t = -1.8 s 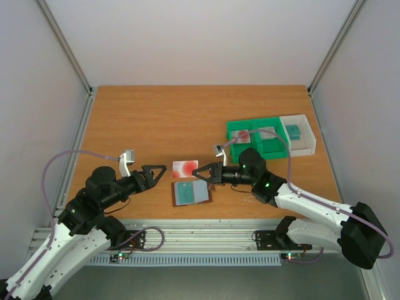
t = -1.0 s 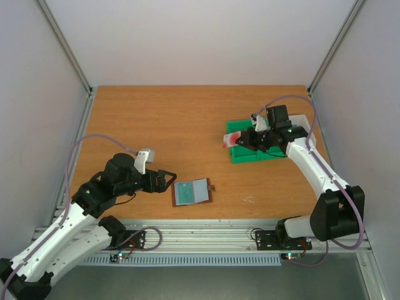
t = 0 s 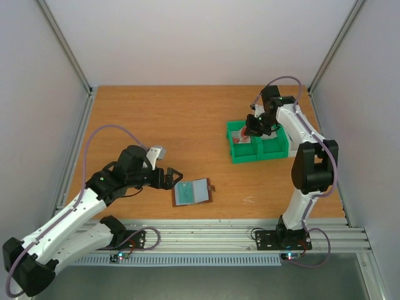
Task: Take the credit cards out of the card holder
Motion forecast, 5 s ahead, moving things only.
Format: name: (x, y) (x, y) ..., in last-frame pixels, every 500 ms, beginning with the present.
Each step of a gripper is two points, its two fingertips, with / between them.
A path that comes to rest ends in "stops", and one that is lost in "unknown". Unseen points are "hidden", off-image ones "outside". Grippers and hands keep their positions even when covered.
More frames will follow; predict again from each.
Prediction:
robot's left gripper: (163, 171)/(181, 176) (160, 170)/(179, 174) (161, 170)/(180, 174) (165, 174)/(184, 176) (167, 181)/(186, 182) (175, 183)/(187, 181) (181, 187)/(181, 187) (178, 191)/(178, 191) stops
robot's right gripper: (245, 134)/(245, 134) (241, 134)/(241, 134) (242, 132)/(244, 132) (245, 132)/(249, 131) (245, 128)/(250, 127) (232, 145)/(236, 144) (212, 169)/(215, 168) (197, 182)/(200, 181) (191, 188)/(194, 187) (192, 193)/(195, 192) (193, 192)/(193, 192)

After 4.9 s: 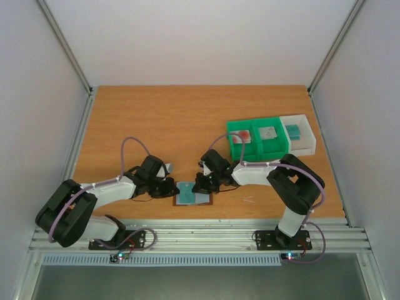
teal VIP card: (187, 193) (188, 193) (188, 193) (189, 193) (189, 192) (190, 191) (192, 191) (194, 191) (197, 190) (200, 187) (198, 192)
robot's left gripper: (178, 192)/(179, 192) (179, 192)/(180, 192) (179, 192)/(180, 192) (180, 192)/(180, 192) (180, 192)/(180, 192) (180, 192)/(181, 192) (181, 191)/(181, 191) (181, 191)/(182, 191) (181, 191)/(182, 191) (174, 187)/(182, 186) (179, 182)/(186, 183)
robot's right gripper: (192, 192)/(192, 192) (195, 192)/(195, 192) (191, 191)/(194, 191) (194, 191)/(197, 190) (193, 191)/(193, 191) (195, 189)/(195, 189) (197, 188)/(197, 188) (199, 188)/(199, 188) (202, 185)/(202, 185) (205, 180)/(205, 180) (201, 190)/(201, 190)

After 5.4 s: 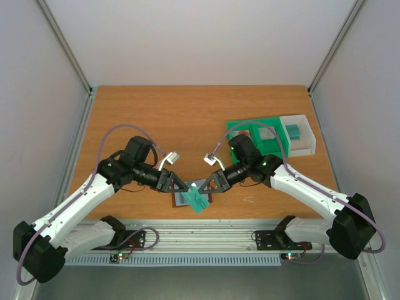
teal VIP card: (196, 199) (195, 198) (193, 184) (184, 163) (180, 155) (179, 151) (185, 149) (227, 134) (271, 127) (293, 130) (293, 129)
robot's left gripper: (183, 189)/(187, 190) (185, 192)/(185, 192) (183, 182)/(183, 182) (173, 163)/(173, 163) (168, 154)/(168, 154) (168, 153)/(168, 153) (160, 161)/(169, 153) (154, 168)/(170, 163) (153, 175)/(171, 174) (151, 171)/(170, 172) (153, 170)/(172, 171)
robot's right gripper: (200, 193)/(200, 193) (199, 192)/(199, 192) (198, 180)/(201, 175) (197, 168)/(203, 165) (191, 161)/(193, 160) (189, 158)/(189, 158) (193, 156)/(193, 156) (228, 140)/(228, 140) (276, 129)/(276, 129) (299, 131)/(299, 131) (298, 127)/(298, 127)

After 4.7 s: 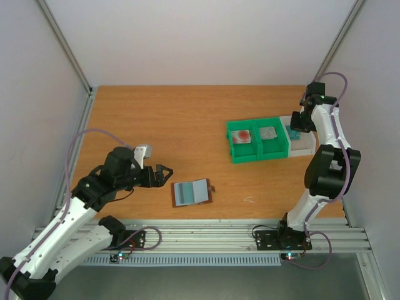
robot's left gripper: (152, 171)/(171, 172) (154, 170)/(174, 170) (158, 167)/(178, 167) (159, 167)/(179, 166) (158, 166)/(178, 165) (158, 171)/(178, 170) (155, 179)/(176, 177) (159, 179)/(176, 176) (164, 189)/(176, 184) (170, 190)/(178, 186) (171, 190)/(178, 186)
robot's right gripper: (299, 130)/(299, 130) (295, 126)/(295, 126) (293, 127)/(293, 127) (292, 127)/(295, 126) (293, 125)/(298, 124) (291, 123)/(298, 123) (269, 120)/(275, 121) (236, 138)/(242, 137) (210, 169)/(217, 166) (192, 184)/(197, 180) (188, 188)/(193, 185)

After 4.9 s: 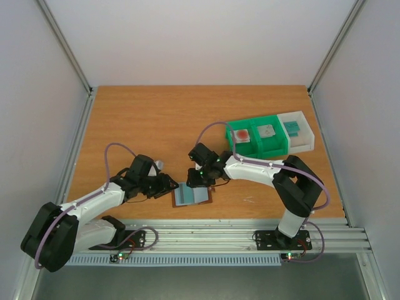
robot's left gripper: (171, 190)/(178, 186) (173, 189)/(180, 185) (174, 189)/(180, 185) (174, 189)/(181, 185) (178, 188)/(182, 185) (182, 185)/(186, 182) (186, 188)/(190, 185) (190, 189)/(194, 186) (188, 190)/(193, 186) (184, 192)/(190, 189) (188, 190)/(190, 189)
robot's right gripper: (187, 187)/(193, 184) (193, 192)/(195, 192) (190, 193)/(194, 191) (192, 193)/(192, 193) (191, 193)/(191, 193) (188, 194)/(189, 194) (190, 196)/(193, 195) (200, 187)/(204, 186) (201, 188)/(206, 187) (200, 195)/(202, 194) (199, 196)/(201, 195)

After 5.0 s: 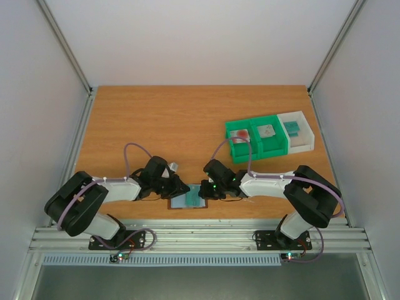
teal VIP card: (193, 196) (188, 192) (183, 188) (182, 180) (181, 173) (180, 184) (179, 196) (180, 207) (181, 212) (182, 198) (182, 177)
robot's left gripper: (188, 190)/(189, 189) (186, 188)/(186, 188) (178, 183)/(178, 183) (175, 174)/(175, 174) (175, 168)/(175, 168) (167, 179)/(173, 175) (170, 191)/(175, 192) (173, 199)/(175, 200) (174, 202)/(174, 202) (175, 191)/(175, 191) (172, 173)/(172, 173)
robot's right gripper: (199, 196)/(201, 195) (199, 196)/(201, 195) (196, 192)/(200, 190) (188, 184)/(195, 182) (186, 181)/(188, 181) (187, 190)/(187, 190) (188, 200)/(188, 200) (191, 212)/(191, 212) (192, 214)/(191, 213) (190, 202)/(193, 194) (188, 185)/(191, 182)

